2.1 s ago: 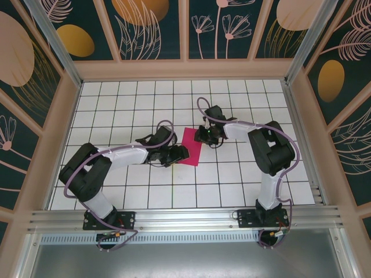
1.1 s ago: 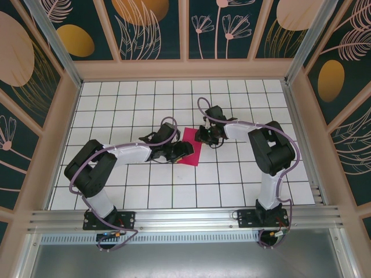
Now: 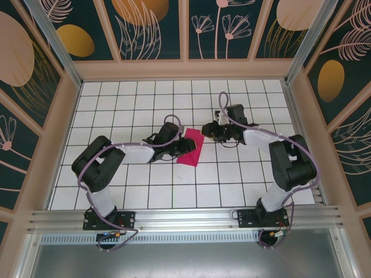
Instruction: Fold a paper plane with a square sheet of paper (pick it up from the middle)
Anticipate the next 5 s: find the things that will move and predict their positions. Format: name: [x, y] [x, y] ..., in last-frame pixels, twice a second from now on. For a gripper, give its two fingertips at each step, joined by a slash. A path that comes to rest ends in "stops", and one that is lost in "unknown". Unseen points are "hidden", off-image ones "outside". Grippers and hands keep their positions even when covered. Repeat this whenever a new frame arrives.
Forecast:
robot's right gripper: [201, 132]/[204, 135] [200, 144]/[203, 147] [198, 147]/[199, 147] stops

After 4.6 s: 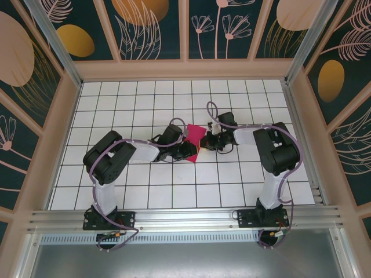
robot's left gripper: [195, 153]/[197, 152] [194, 153]/[195, 153] [194, 153]/[194, 153] [194, 153]/[194, 153] [192, 146]/[192, 146] [191, 147]/[191, 147] [188, 146]/[191, 144] [184, 142]/[188, 140] [178, 138]/[184, 136] [186, 137]/[187, 136] [185, 141]/[186, 141]

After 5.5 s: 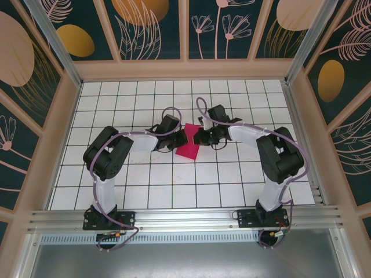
robot's left gripper: [185, 141]/[185, 141] [185, 141]/[185, 141] [185, 141]/[185, 141] [185, 141]/[185, 141] [185, 141]/[185, 141] [185, 141]/[185, 141] [189, 139]/[189, 139] [192, 150]/[193, 150] [191, 151]/[192, 150] [186, 146]/[187, 146] [185, 143]/[185, 143]
robot's right gripper: [194, 143]/[194, 143] [190, 152]/[190, 152] [193, 158]/[193, 158] [195, 160]/[195, 160] [191, 152]/[192, 152] [195, 158]/[195, 158] stops

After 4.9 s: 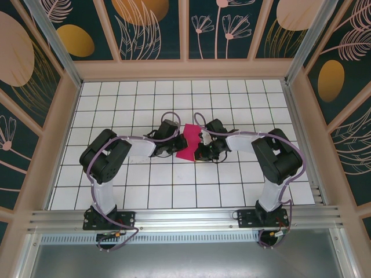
red sheet of paper: [190, 142] [190, 142] [190, 142] [190, 142] [191, 142] [190, 142] [193, 141] [193, 141] [195, 140] [192, 137] [175, 128]
robot's left gripper: [185, 144]/[185, 144] [178, 136]/[178, 136] [172, 132]/[175, 131] [179, 137]/[183, 135] [184, 142]/[187, 139] [184, 145]/[188, 142] [184, 146]/[189, 143] [187, 144]/[192, 141] [190, 143]/[192, 141] [192, 139]/[193, 139] [179, 119]/[179, 119]
robot's right gripper: [196, 160]/[197, 160] [196, 160]/[197, 160] [195, 154]/[198, 154] [200, 136]/[206, 138] [198, 143]/[201, 144] [199, 144]/[199, 144] [202, 144]/[202, 144] [203, 144]/[203, 144] [203, 144]/[203, 144] [209, 136]/[216, 140] [212, 132]/[226, 139]

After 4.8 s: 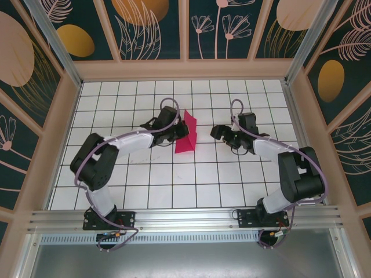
red sheet of paper: [186, 134] [154, 116] [154, 125] [160, 128] [166, 130] [172, 133] [172, 133] [175, 136] [185, 143] stops
robot's left gripper: [187, 131]/[187, 131] [163, 113]/[163, 113] [162, 128]/[162, 128] [170, 133]/[172, 134] [182, 125]/[196, 127] [152, 120]/[171, 116] [132, 134]/[149, 125] [136, 133]/[153, 125] [163, 134]/[170, 130] [178, 144]/[182, 142] [177, 144]/[180, 143]
robot's right gripper: [212, 133]/[223, 139] [215, 130]/[229, 137] [220, 130]/[235, 138] [226, 130]/[240, 140] [223, 132]/[237, 141] [195, 136]/[207, 138] [168, 136]/[174, 137] [170, 144]/[177, 144] [185, 138]/[194, 140] [197, 141]/[206, 146] [193, 152]/[202, 156]

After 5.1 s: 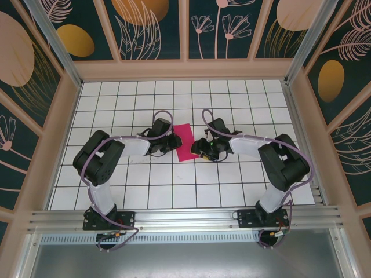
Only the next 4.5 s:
robot's left gripper: [177, 144]/[180, 143] [177, 144]/[180, 143] [177, 144]/[180, 143] [176, 140]/[179, 139] [177, 141]/[179, 140] [178, 140]/[180, 139] [179, 140]/[181, 139] stops
robot's right gripper: [193, 152]/[201, 156] [189, 151]/[197, 155] [195, 154]/[195, 154] [197, 155]/[197, 155] [197, 152]/[200, 154] [198, 151]/[198, 152] [192, 147]/[192, 148] [190, 144]/[190, 144] stops

